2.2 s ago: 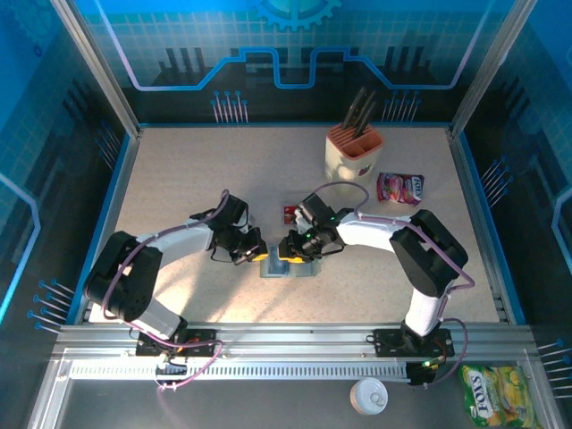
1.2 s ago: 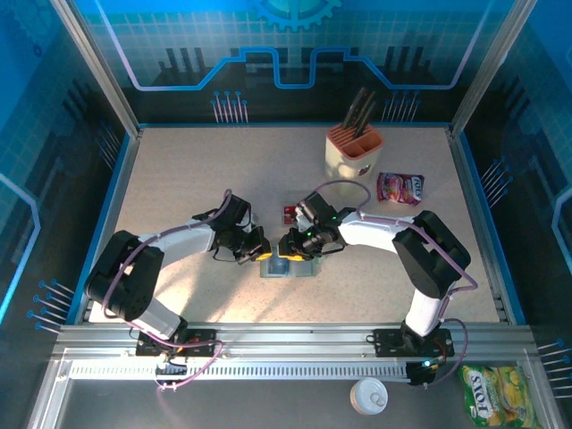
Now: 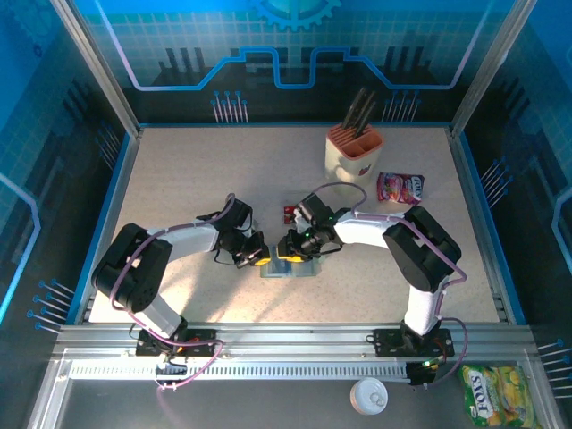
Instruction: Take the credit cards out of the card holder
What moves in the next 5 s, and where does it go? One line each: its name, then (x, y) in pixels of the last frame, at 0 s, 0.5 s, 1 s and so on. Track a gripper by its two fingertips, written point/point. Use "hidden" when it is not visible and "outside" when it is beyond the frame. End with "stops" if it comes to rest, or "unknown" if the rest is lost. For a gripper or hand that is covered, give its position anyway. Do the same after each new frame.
first blue credit card: (278, 261) (278, 261) (278, 261) (278, 261) (278, 261) (279, 261) (279, 260) (284, 258) (292, 252) (300, 240) (307, 224)
robot's right gripper: (280, 256)/(288, 259) (279, 255)/(288, 258) (284, 249)/(292, 252) (286, 254)/(294, 257) (284, 255)/(292, 258) (284, 255)/(291, 257) (285, 255)/(289, 257) (290, 254)/(292, 254) (298, 249)/(299, 250) (305, 235)/(305, 235) (308, 220)/(308, 219)

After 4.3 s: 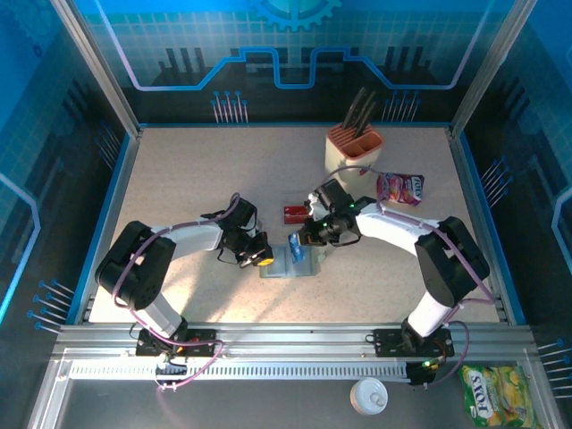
first blue credit card: (296, 248) (305, 232) (299, 210) (298, 195) (296, 194) (297, 191) (297, 191) (297, 195) (298, 198) stops
robot's left gripper: (272, 261)/(272, 261) (272, 257)/(274, 256) (269, 254)/(271, 253) (270, 244)/(272, 243) stops
robot's right gripper: (301, 243)/(301, 243) (310, 227)/(310, 227) (299, 206)/(300, 206) (298, 191)/(298, 190) (296, 191)/(296, 191) (296, 187)/(296, 187) (299, 190)/(299, 189) (300, 197)/(300, 197) (299, 202)/(300, 198) (300, 192)/(301, 184) (300, 193)/(302, 184)

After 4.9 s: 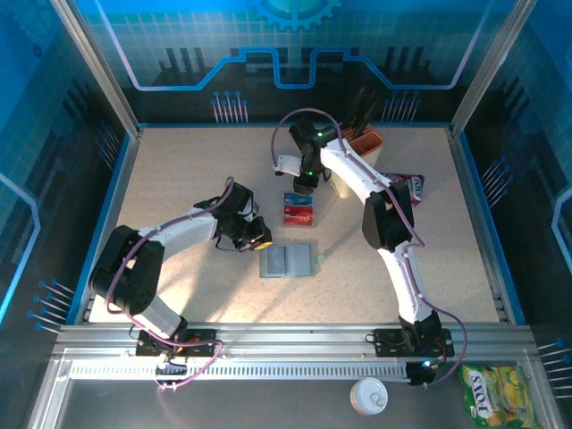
robot's left gripper: (268, 244)/(270, 242) (268, 243)/(270, 242) (268, 245)/(270, 243) (266, 250)/(268, 249) (263, 255)/(264, 255) (263, 262)/(263, 261) (263, 263)/(264, 263) (263, 263)/(264, 263) (263, 263)/(263, 263) (262, 265)/(262, 264) (266, 254)/(270, 251)
robot's right gripper: (300, 191)/(302, 182) (299, 192)/(301, 183) (294, 188)/(297, 178) (286, 213)/(293, 209) (276, 244)/(281, 244) (274, 252)/(280, 253) (273, 258)/(281, 259) (277, 261)/(285, 261) stops

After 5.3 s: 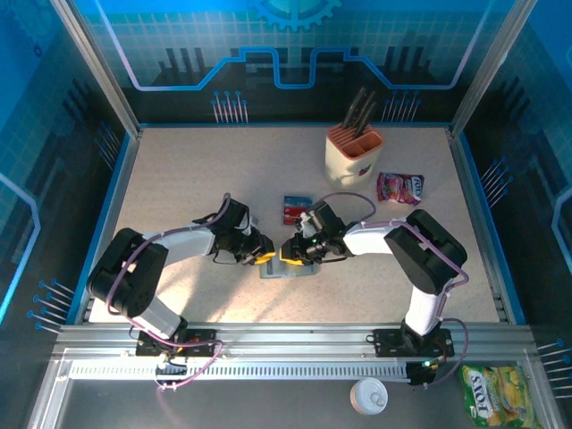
robot's left gripper: (270, 257)/(275, 254) (270, 260)/(276, 255) (274, 258)/(277, 256) (278, 255)/(281, 252) (289, 255)/(293, 252) (300, 256)/(305, 253) (306, 248)/(313, 244) (291, 249)/(298, 245) (272, 260)/(278, 255) (270, 259)/(270, 259) (266, 262)/(266, 262)
robot's right gripper: (282, 257)/(288, 260) (282, 257)/(288, 260) (282, 257)/(288, 260) (288, 248)/(294, 251) (308, 237)/(315, 240) (316, 242)/(323, 245) (318, 242)/(325, 245) (306, 248)/(313, 250) (289, 253)/(297, 255) (281, 251)/(288, 253) (278, 251)/(285, 253)

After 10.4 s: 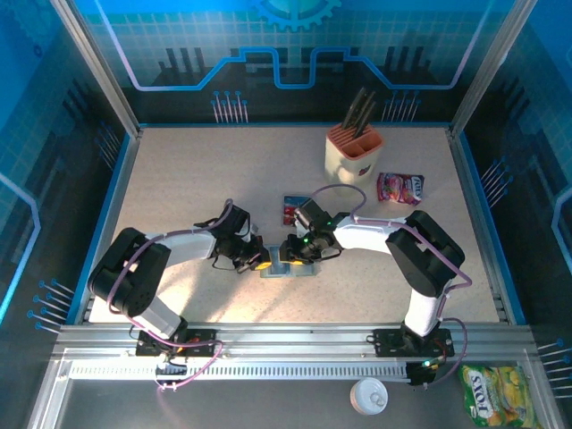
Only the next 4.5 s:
second blue credit card: (278, 261) (278, 261) (279, 260) (279, 260) (280, 260) (281, 260) (282, 260) (287, 258) stops
robot's right gripper: (283, 260)/(291, 261) (283, 260)/(292, 262) (282, 259)/(289, 261) (285, 260)/(289, 262) (287, 259)/(288, 260) (289, 259)/(292, 260) (290, 259)/(291, 259) (301, 258)/(301, 259) (301, 253)/(301, 253) (297, 254)/(298, 254)

